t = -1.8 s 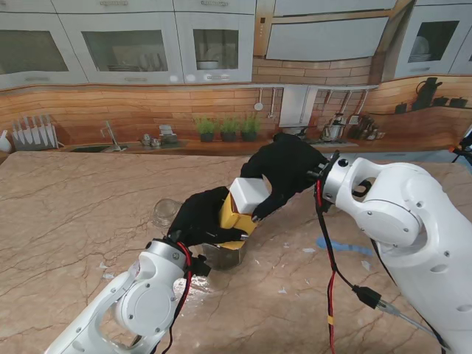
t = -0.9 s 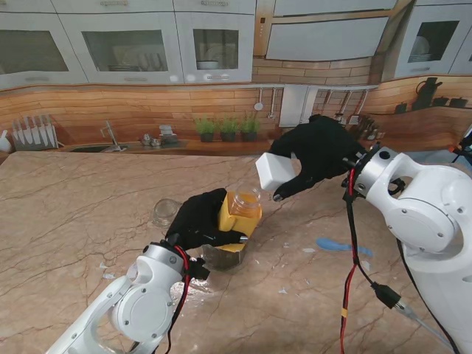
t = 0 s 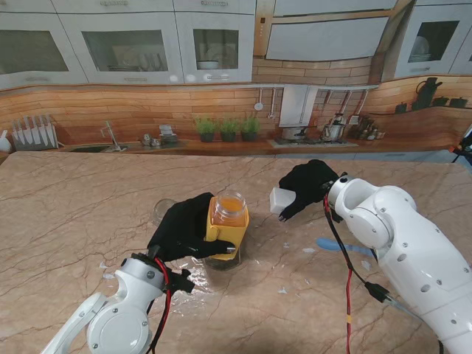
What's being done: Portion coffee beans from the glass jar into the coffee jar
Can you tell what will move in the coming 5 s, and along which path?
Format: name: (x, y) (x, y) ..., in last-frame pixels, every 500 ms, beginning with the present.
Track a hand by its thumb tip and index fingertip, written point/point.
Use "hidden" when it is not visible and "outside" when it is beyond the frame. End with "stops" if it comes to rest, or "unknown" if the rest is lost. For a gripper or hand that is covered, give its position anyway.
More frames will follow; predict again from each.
yellow square coffee jar: (226, 226) (226, 234) (223, 235) (221, 234) (223, 236) (228, 241) stops
white square lid: (282, 201) (274, 218) stops
left hand: (234, 249)/(212, 195) (235, 256)/(212, 202) (231, 257)/(209, 204) (228, 256)/(206, 203) (230, 259)/(209, 205) (235, 265)/(217, 210) (237, 267)/(223, 209) (237, 266)/(221, 209) stops
right hand: (282, 218)/(280, 186) (272, 234)/(274, 203) (272, 234)/(270, 203) (277, 232)/(271, 204) (299, 239)/(291, 215) (331, 252)/(322, 232) (344, 256)/(339, 239) (348, 260)/(347, 243) (345, 260)/(344, 244) (352, 260)/(344, 246) (349, 257)/(342, 244)

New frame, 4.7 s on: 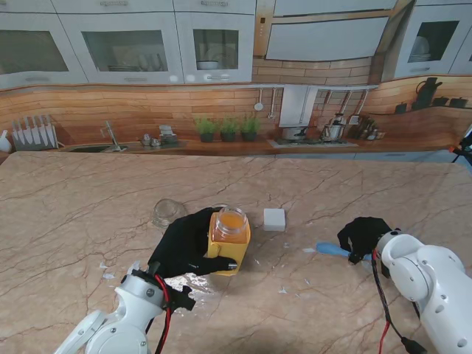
blue plastic spoon: (343, 252) (339, 247) (333, 244) (330, 240) (330, 240) (330, 240) (330, 241) (331, 243) (323, 240) (313, 236) (304, 232)
right hand: (351, 261)/(344, 247) (345, 256)/(340, 243) (336, 253)/(335, 241) (332, 249)/(332, 237) (326, 250)/(331, 236) (326, 243)/(334, 251) (327, 240)/(335, 256) (326, 244)/(333, 249) (319, 242)/(326, 245) (309, 236)/(319, 243) (299, 231)/(311, 240)

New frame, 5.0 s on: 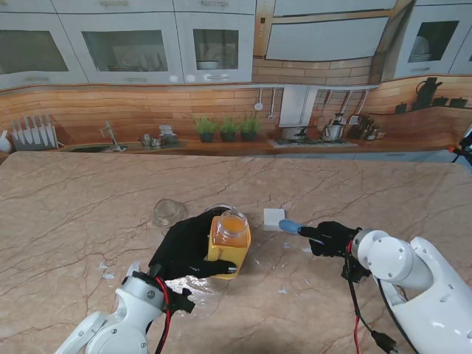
yellow square coffee jar: (229, 245) (229, 245) (228, 245) (220, 241) (210, 235) (201, 229) (193, 224) (193, 224) (191, 225) stops
blue plastic spoon: (304, 232) (300, 235) (299, 237) (293, 234) (274, 222) (255, 211) (240, 203) (234, 206) (234, 205) (234, 206) (230, 208)
left hand: (235, 269)/(226, 210) (236, 270)/(224, 211) (235, 270)/(221, 212) (227, 266)/(208, 212) (218, 259)/(199, 208) (208, 252)/(189, 203) (201, 246)/(182, 200) (201, 244)/(182, 199) (200, 247)/(182, 202) (199, 249)/(181, 204) (198, 250)/(182, 205)
right hand: (299, 231)/(311, 240) (298, 228)/(311, 242) (297, 231)/(310, 243) (291, 231)/(304, 237) (274, 219)/(285, 223) (256, 207)/(266, 208) (241, 199)/(250, 198) (233, 204)/(241, 197) (233, 203)/(239, 194) (233, 205)/(236, 194) (228, 208)/(232, 198)

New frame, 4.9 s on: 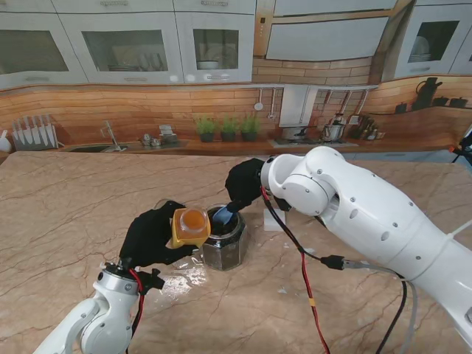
blue plastic spoon: (230, 208) (229, 210) (229, 212) (231, 210) (232, 206) (229, 200) (224, 197) (217, 200) (213, 201) (211, 201) (209, 201)
left hand: (198, 250)/(181, 205) (198, 250)/(182, 206) (198, 251)/(183, 206) (200, 251)/(184, 207) (198, 250)/(182, 206) (193, 247)/(175, 205) (190, 246)/(172, 203) (191, 246)/(173, 203) (192, 246)/(175, 204) stops
right hand: (229, 208)/(232, 197) (227, 209)/(234, 202) (227, 209)/(237, 206) (231, 207)/(241, 209) (234, 203)/(245, 207) (231, 197)/(243, 201) (227, 194)/(240, 197) (220, 196)/(233, 197) (216, 197)/(228, 195) (214, 197)/(223, 190) (212, 197)/(218, 187)

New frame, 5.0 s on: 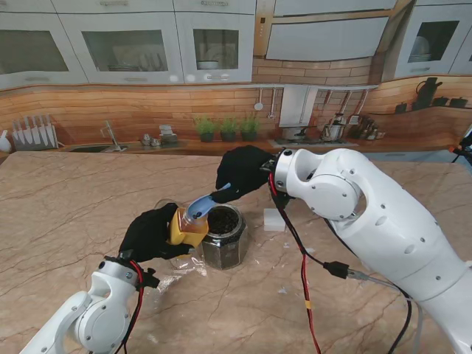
blue plastic spoon: (209, 201) (208, 200) (209, 198) (210, 194) (220, 193) (236, 202) (237, 204) (234, 204) (231, 206) stops
right hand: (212, 197)/(218, 187) (211, 196)/(217, 185) (212, 195)/(218, 184) (214, 190)/(221, 181) (225, 190)/(232, 181) (238, 200)/(245, 190) (237, 203)/(242, 193) (232, 202)/(236, 191) (228, 205)/(231, 193) (227, 207)/(232, 197) (228, 206)/(236, 201)

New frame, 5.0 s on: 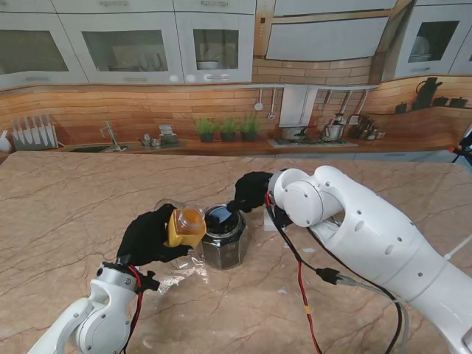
blue plastic spoon: (229, 209) (234, 203) (236, 197) (229, 195) (223, 197) (217, 200) (212, 202) (207, 205) (211, 197) (228, 199) (237, 205)
right hand: (228, 206)/(236, 201) (234, 201)/(244, 201) (237, 195)/(250, 199) (232, 192)/(246, 197) (226, 195)/(240, 198) (220, 197)/(233, 197) (215, 200)/(225, 194) (211, 202)/(218, 192) (215, 194)/(223, 185) (232, 197)/(240, 188) (238, 203)/(245, 194)

